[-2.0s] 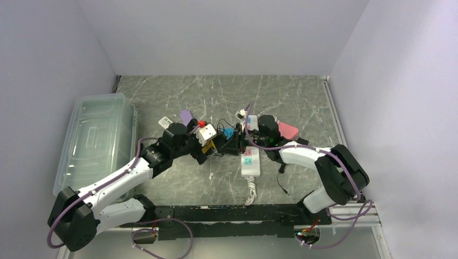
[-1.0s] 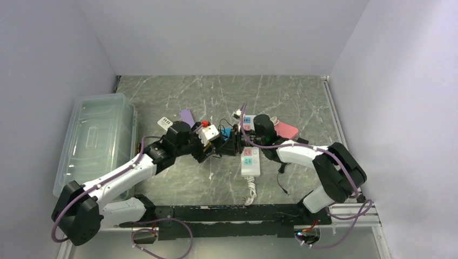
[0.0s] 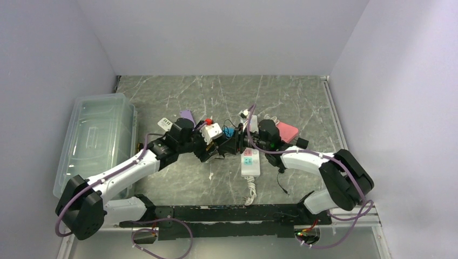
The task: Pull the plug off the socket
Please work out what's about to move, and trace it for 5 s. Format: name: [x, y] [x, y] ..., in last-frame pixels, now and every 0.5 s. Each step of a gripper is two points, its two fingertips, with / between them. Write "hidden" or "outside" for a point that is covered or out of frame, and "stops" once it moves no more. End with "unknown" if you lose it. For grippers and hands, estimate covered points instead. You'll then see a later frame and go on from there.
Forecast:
yellow cube socket: [213, 145] [213, 145] [213, 145] [214, 146] [213, 147] [213, 147] [216, 145] [220, 143] stops
black plug adapter: [224, 144] [225, 142] [225, 142] [225, 143] [224, 144] [224, 144] [227, 144] [230, 143] stops
robot's left gripper: [209, 138]/[216, 151] [205, 134]/[216, 151] [202, 138]/[212, 156] [205, 141]/[212, 154] [203, 144]/[209, 155] [203, 144]/[209, 155] [206, 130]/[221, 137] [209, 140]/[223, 138] [212, 140]/[224, 137] [216, 139]/[227, 137] [218, 139]/[227, 138]
robot's right gripper: [219, 147]/[221, 144] [223, 147]/[226, 144] [223, 146]/[225, 143] [223, 147]/[225, 144] [220, 148]/[223, 145] [220, 147]/[223, 145] [231, 146]/[235, 142] stops

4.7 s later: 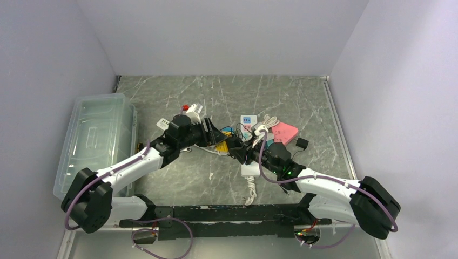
yellow cube socket: [223, 142] [223, 144] [222, 145] [222, 146] [223, 146] [223, 147] [223, 148] [222, 150] [222, 153] [217, 149] [213, 145]
black plug adapter: [233, 144] [233, 145] [233, 147] [232, 148] [232, 148] [232, 149] [232, 150] [230, 150] [235, 137] [252, 129] [255, 142]
white plug with bundled cord: [219, 152] [220, 154] [220, 156] [220, 157] [220, 157] [220, 157] [220, 158] [221, 160] [221, 163] [215, 160] [214, 156]
robot's left gripper: [217, 138]/[227, 137] [217, 140]/[226, 140] [216, 142]/[225, 142] [215, 142]/[224, 142] [215, 143]/[224, 143] [215, 145]/[224, 144] [216, 141]/[224, 141] [217, 145]/[225, 145] [215, 149]/[224, 148] [208, 147]/[217, 145] [204, 142]/[212, 138]
robot's right gripper: [230, 149]/[234, 145] [230, 149]/[234, 146] [229, 152]/[234, 149] [228, 153]/[233, 149] [229, 153]/[233, 150] [228, 157]/[233, 153] [230, 152]/[234, 149] [229, 157]/[235, 153] [229, 140]/[235, 137] [255, 123]/[261, 124] [249, 129]/[265, 129]

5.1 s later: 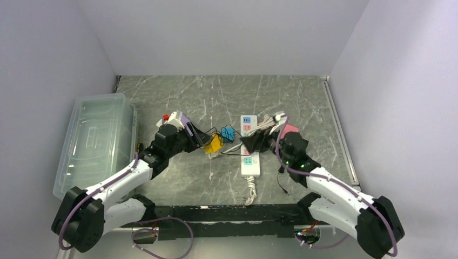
yellow cube socket: [213, 144] [213, 138] [213, 137] [220, 126] [231, 114] [225, 123] [222, 125] [219, 128] [219, 129] [220, 128] [218, 124]
white plug with bundled cord: [214, 155] [217, 149] [217, 148] [221, 139] [228, 131] [227, 140] [226, 142] [224, 144] [224, 144] [225, 143] [222, 138]
robot's left gripper: [203, 140]/[211, 136] [205, 135]/[211, 130] [204, 135]/[210, 129] [202, 133]/[211, 126] [201, 116]/[216, 124] [208, 129]/[221, 143] [208, 126]/[222, 139] [208, 126]/[221, 142] [208, 128]/[220, 143] [213, 133]/[221, 142] [210, 131]/[219, 137]
robot's right gripper: [241, 137]/[255, 132] [218, 158]/[229, 147] [210, 148]/[220, 141] [216, 145]/[219, 143] [236, 125]/[239, 124] [227, 137]/[229, 137] [223, 140]/[224, 139] [221, 142]/[223, 141] [221, 143]/[223, 142] [222, 143]/[224, 142] [220, 141]/[229, 134]

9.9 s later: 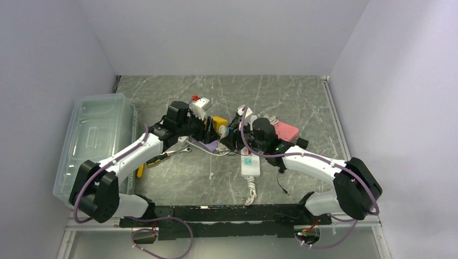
yellow cube socket: [220, 124] [218, 122] [220, 122] [220, 123] [221, 121] [214, 118] stops
white plug with bundled cord: [223, 136] [222, 135] [223, 134] [224, 136] [226, 134] [225, 137] [231, 135] [237, 137] stops
robot's left gripper: [211, 132]/[220, 137] [209, 130]/[218, 136] [211, 129]/[220, 134] [211, 131]/[220, 137] [213, 127]/[222, 133] [207, 125]/[216, 129] [205, 124]/[214, 127] [206, 123]/[216, 125] [207, 126]/[217, 128] [199, 123]/[215, 126] [165, 90]/[186, 91]
robot's right gripper: [221, 140]/[227, 135] [224, 136]/[225, 136] [225, 136]/[226, 135] [225, 138]/[226, 137] [229, 134]/[230, 134] [226, 139]/[227, 138] [230, 138]/[231, 137] [244, 129]/[254, 129] [245, 133]/[262, 134] [250, 129]/[269, 129] [267, 116]/[288, 118]

